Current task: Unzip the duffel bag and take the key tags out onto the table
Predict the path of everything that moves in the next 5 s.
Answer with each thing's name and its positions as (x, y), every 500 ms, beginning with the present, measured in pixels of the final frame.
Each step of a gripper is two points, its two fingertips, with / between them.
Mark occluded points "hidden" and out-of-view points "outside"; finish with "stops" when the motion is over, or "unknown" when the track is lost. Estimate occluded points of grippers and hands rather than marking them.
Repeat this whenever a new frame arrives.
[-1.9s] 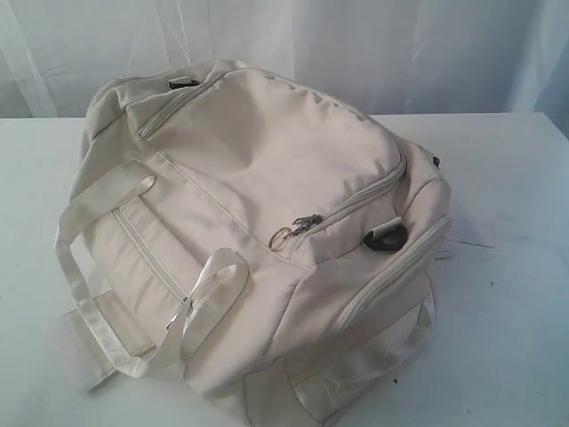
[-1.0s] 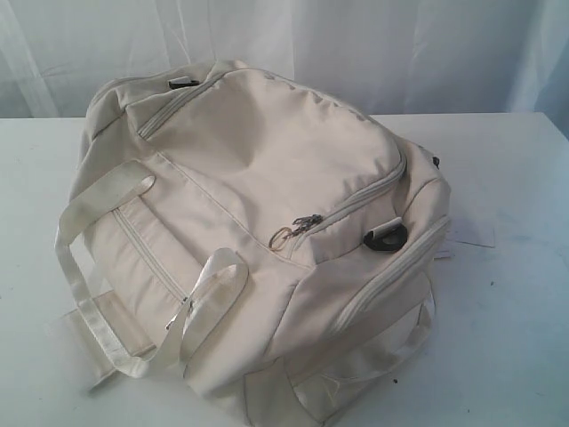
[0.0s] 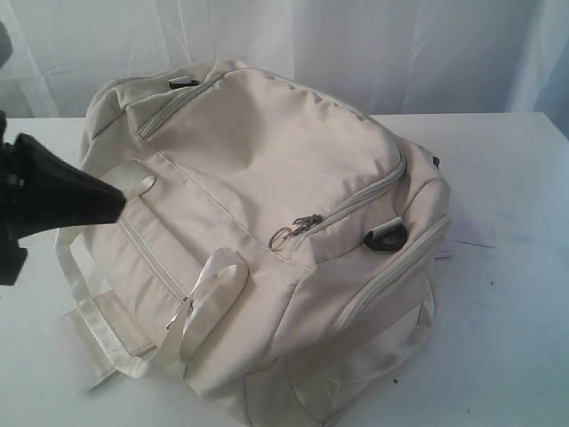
cream duffel bag: (256, 233) (256, 233) (254, 236) (243, 250) (238, 256) stops
left gripper: (124, 197)/(118, 218) (259, 241)/(263, 305) (302, 266)/(314, 331) (227, 303)/(235, 337) (192, 317)/(193, 382) (140, 323)/(142, 386) (108, 328)/(112, 371) stops
right gripper: outside outside outside (391, 158)/(389, 142) (323, 194)/(329, 166) (244, 263)/(246, 236) (216, 297)/(206, 271) (213, 305)/(201, 278) (218, 305)/(207, 278) (216, 303)/(203, 278) (213, 304)/(201, 280)

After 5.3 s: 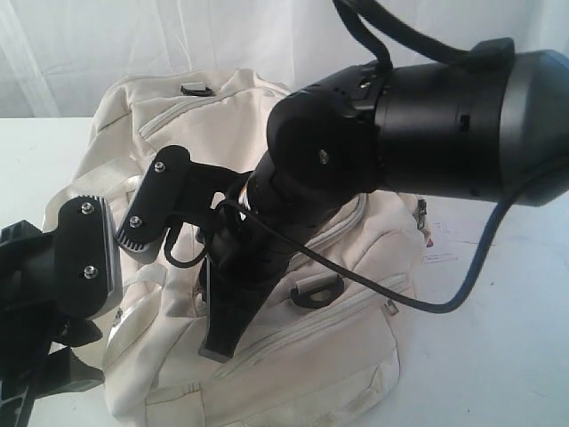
left gripper: (102, 335)/(105, 378) (106, 332)/(109, 375) (108, 330)/(111, 373) (109, 331)/(112, 374) (117, 324)/(122, 367) (150, 285)/(162, 335) (163, 270)/(187, 333) (117, 285)/(133, 290) (128, 292)/(145, 313) (160, 289)/(179, 332) (182, 289)/(183, 310)
right gripper: (213, 307)/(202, 283) (215, 303)/(207, 281) (216, 301)/(208, 279) (217, 302)/(209, 280) (225, 301)/(219, 281) (250, 289)/(246, 270) (282, 282)/(274, 259) (296, 252)/(286, 221) (271, 245)/(251, 200) (271, 246)/(252, 202) (283, 257)/(266, 211)

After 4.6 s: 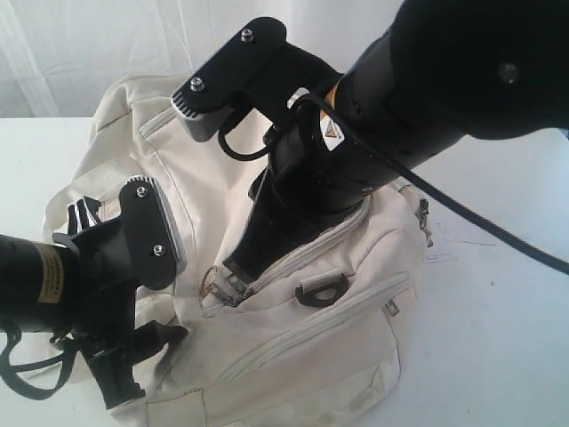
left gripper: (169, 289)/(188, 332) (185, 289)/(182, 305) (149, 275)/(148, 290) (127, 266)/(127, 281) stops
right gripper: (271, 247)/(252, 203) (286, 260)/(269, 213) (249, 276)/(214, 229) (227, 283)/(184, 236) (229, 275)/(196, 233) (233, 275)/(201, 235) (228, 277)/(188, 228) (217, 257)/(193, 219) (209, 248)/(198, 225) (200, 274)/(180, 252) (197, 276)/(177, 253)

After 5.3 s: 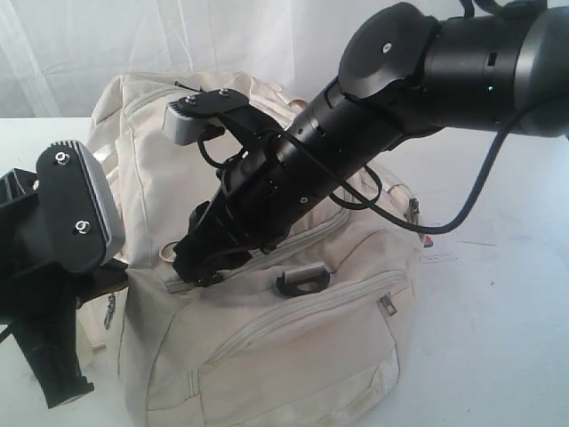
left gripper: (127, 266)/(127, 281) (127, 266)/(127, 281) (129, 264)/(129, 279) (139, 262)/(141, 273) stops
right gripper: (196, 280)/(176, 260) (201, 281)/(194, 274) (208, 274)/(201, 267) (259, 255)/(251, 249) (279, 238)/(271, 232) (280, 223)/(260, 212) (286, 220)/(260, 207) (272, 225)/(249, 215) (243, 231)/(222, 220) (220, 236)/(200, 223) (243, 235)/(214, 215)

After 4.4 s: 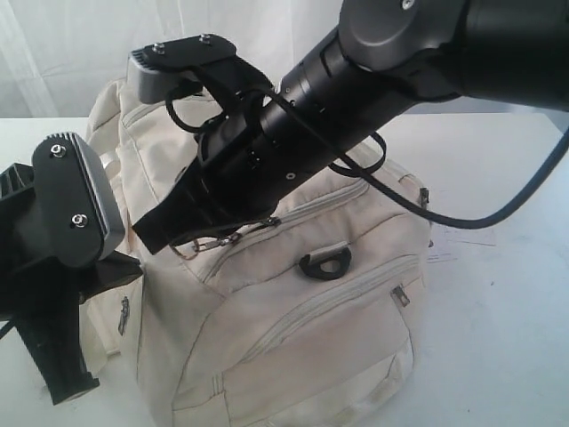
left gripper: (140, 262)/(143, 272) (140, 262)/(143, 272) (140, 262)/(143, 272) (140, 262)/(143, 272) (140, 262)/(143, 272) (140, 262)/(143, 272) (140, 262)/(143, 272) (129, 259)/(131, 270) stops
right gripper: (216, 237)/(197, 224) (238, 236)/(211, 217) (261, 235)/(225, 209) (274, 243)/(231, 212) (277, 249)/(238, 222) (290, 207)/(258, 189) (297, 211)/(249, 212) (297, 238)/(250, 237) (280, 251)/(264, 251) (278, 250)/(268, 250) (306, 223)/(297, 222)

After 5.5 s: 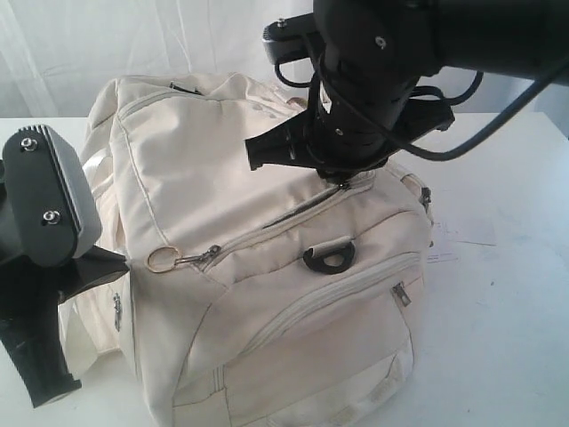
cream duffel bag: (247, 250) (248, 246) (246, 246) (240, 250) (190, 260) (180, 261) (189, 260) (218, 259) (248, 258) (286, 263) (302, 265)
left gripper: (126, 259)/(129, 270) (124, 252)/(127, 262) (117, 248)/(121, 259) (96, 268)/(99, 280) outside outside (59, 252)/(87, 257) (63, 244)/(97, 274) (66, 236)/(107, 291) (103, 321)/(96, 383) (137, 359)/(102, 425)
right gripper: (345, 184)/(336, 183) (376, 153)/(367, 152) (373, 153)/(365, 152) (418, 124)/(360, 135) (466, 88)/(390, 103) (406, 94)/(345, 107) (343, 111)/(301, 120) (380, 123)/(349, 131) (416, 135)/(398, 142) (473, 166)/(455, 171) (523, 156)/(484, 158)

